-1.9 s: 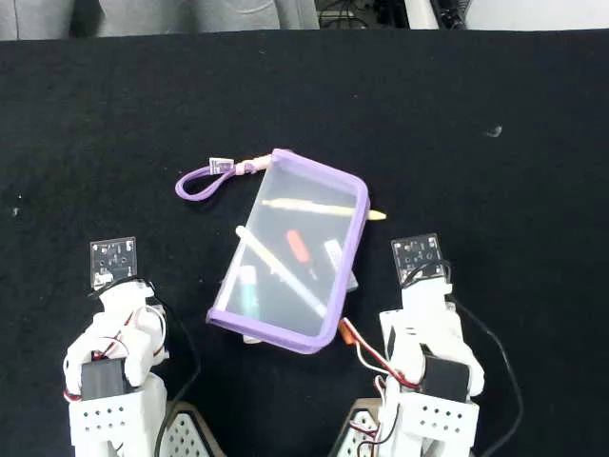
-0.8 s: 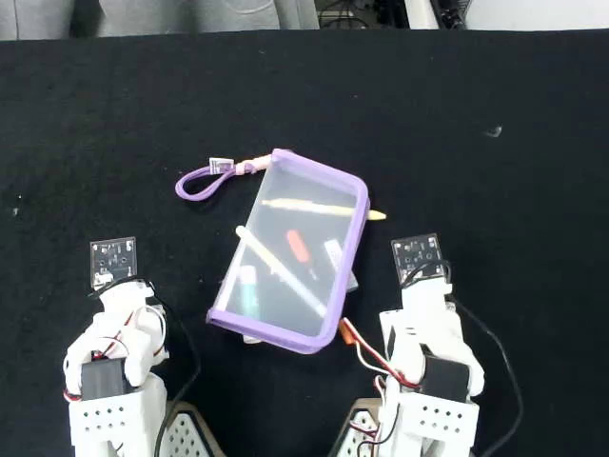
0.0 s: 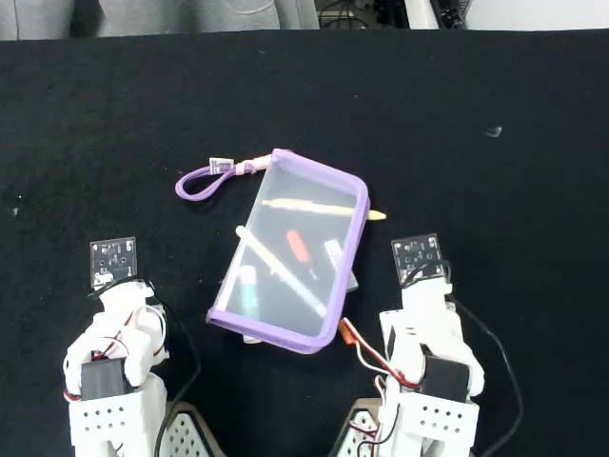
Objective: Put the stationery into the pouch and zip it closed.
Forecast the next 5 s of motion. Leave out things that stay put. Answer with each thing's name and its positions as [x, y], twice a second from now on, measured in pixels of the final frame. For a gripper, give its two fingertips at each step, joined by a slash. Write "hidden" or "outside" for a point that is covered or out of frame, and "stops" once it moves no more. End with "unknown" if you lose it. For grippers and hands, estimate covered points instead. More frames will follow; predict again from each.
right gripper: [411, 289]/[421, 288] [411, 289]/[421, 288] [411, 289]/[421, 288] [411, 289]/[421, 288] [411, 289]/[421, 288] [411, 289]/[421, 288] [411, 289]/[421, 288] [408, 283]/[422, 279] [392, 252]/[427, 230] [373, 213]/[414, 188] [353, 170]/[396, 148]

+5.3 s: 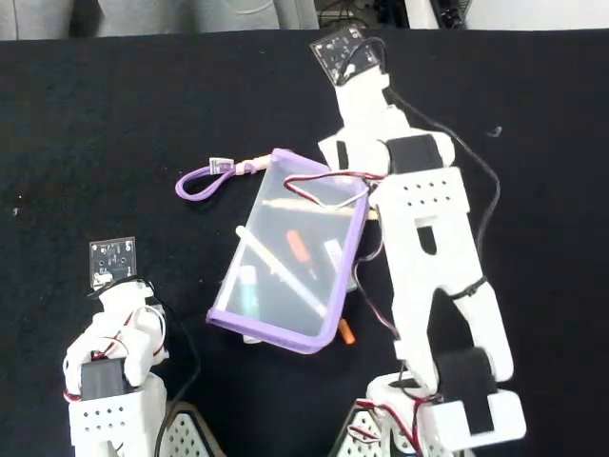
translucent purple zipper pouch: [290, 250] [290, 250] [290, 250] [290, 251] [287, 249] [293, 259] [300, 269] [303, 269] [305, 272] [316, 262] [360, 205]
right gripper: [341, 145]/[384, 124] [336, 142]/[379, 121] [294, 154]/[331, 131] [281, 169]/[307, 146] [272, 162]/[285, 152] [300, 171]/[309, 164] [332, 182]/[340, 176] [342, 183]/[351, 177] [343, 180]/[351, 174] [355, 151]/[364, 145] [395, 71]/[404, 67]

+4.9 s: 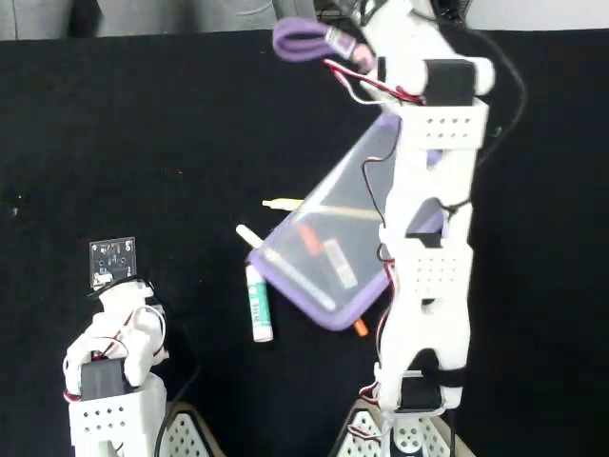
translucent purple zipper pouch: [355, 219] [379, 148] [394, 114] [409, 79] [420, 61] [424, 66] [427, 70] [454, 88] [466, 92] [429, 107] [374, 162]
right gripper: [385, 81]/[395, 76] [433, 33]/[442, 29] [432, 22]/[441, 18] [431, 11]/[440, 8] [443, 8]/[453, 5] [475, 15]/[485, 14] [507, 22]/[517, 22] [522, 71]/[532, 70] [509, 99]/[519, 96] [430, 98]/[440, 94] [338, 144]/[347, 139]

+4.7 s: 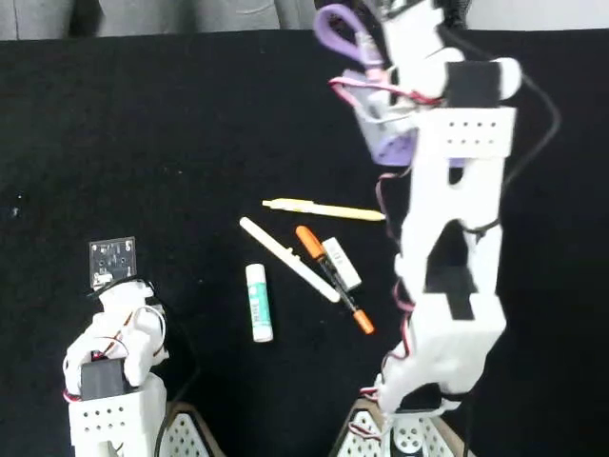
translucent purple zipper pouch: [409, 122] [350, 189] [353, 187] [356, 186] [356, 190] [355, 192] [354, 191] [349, 191] [348, 186] [347, 181] [337, 175]
left gripper: [128, 295]/[135, 295] [128, 295]/[135, 295] [161, 278]/[170, 280] [194, 262]/[205, 264] [234, 240]/[266, 250] [260, 233]/[306, 250] [259, 224]/[305, 240] [258, 219]/[304, 236] [266, 217]/[308, 238] [261, 211]/[302, 229] [267, 202]/[278, 208]
right gripper: [390, 103]/[400, 98] [303, 171]/[312, 166] [307, 177]/[317, 172] [312, 183]/[322, 179] [313, 186]/[323, 182] [310, 184]/[320, 181] [308, 183]/[318, 179] [302, 188]/[312, 184] [298, 191]/[307, 188] stops

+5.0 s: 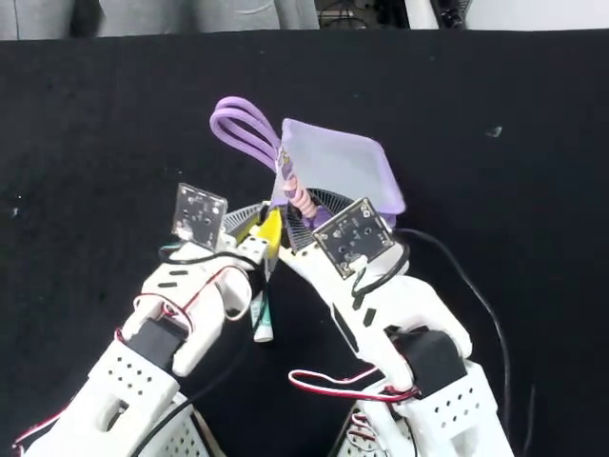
translucent purple zipper pouch: [337, 175] [350, 182] [343, 183] [335, 184] [330, 185] [342, 179] [346, 174] [303, 151] [234, 117] [133, 120] [132, 126]
left gripper: [267, 202]/[278, 208] [277, 208]/[285, 212] [267, 205]/[282, 213] [257, 203]/[280, 213] [249, 201]/[282, 215] [269, 205]/[302, 221] [285, 190]/[300, 203] [248, 158]/[256, 166] [179, 124]/[187, 128] [78, 133]/[85, 139] [80, 136]/[86, 141]
right gripper: [296, 192]/[305, 189] [301, 191]/[310, 187] [330, 192]/[340, 188] [360, 192]/[369, 189] [383, 192]/[393, 189] [383, 192]/[393, 189] [383, 192]/[393, 189] [381, 191]/[426, 175] [379, 188]/[458, 158] [341, 187]/[397, 154] [347, 206]/[384, 171]

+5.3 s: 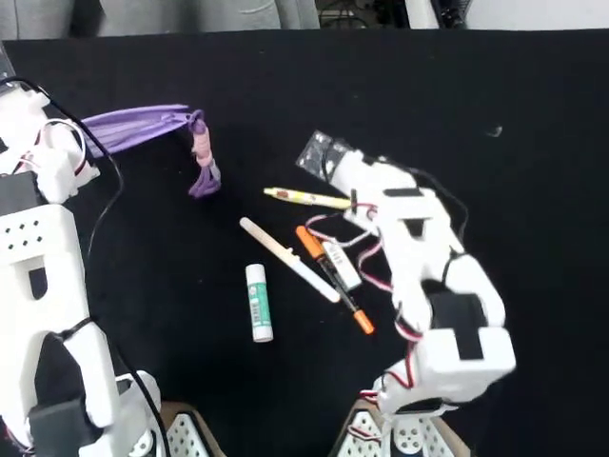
translucent purple zipper pouch: [131, 129] [131, 129] [131, 129] [201, 139] [215, 143] [215, 145] [215, 145] [215, 142] [245, 144] [274, 166] [281, 163]
yellow pen: [325, 201] [325, 209] [325, 209] [360, 181] [378, 196] [394, 221] [401, 226] [398, 214] [422, 167] [385, 126] [362, 110]
left gripper: [81, 137]/[88, 143] [81, 137]/[88, 143] [81, 137]/[88, 143] [147, 140]/[153, 146] [161, 142]/[168, 148] [163, 144]/[170, 150] [164, 145]/[171, 151] [166, 146]/[172, 151] [195, 152]/[202, 158] [217, 157]/[224, 163] [225, 157]/[232, 163]
right gripper: [351, 217]/[377, 182] [360, 221]/[372, 198] [354, 217]/[359, 206] [364, 188]/[371, 179] [376, 196]/[385, 190] [387, 215]/[398, 210] [395, 221]/[406, 218] [391, 212]/[402, 208] [413, 159]/[424, 155] [374, 114]/[386, 110] [354, 105]/[375, 104]

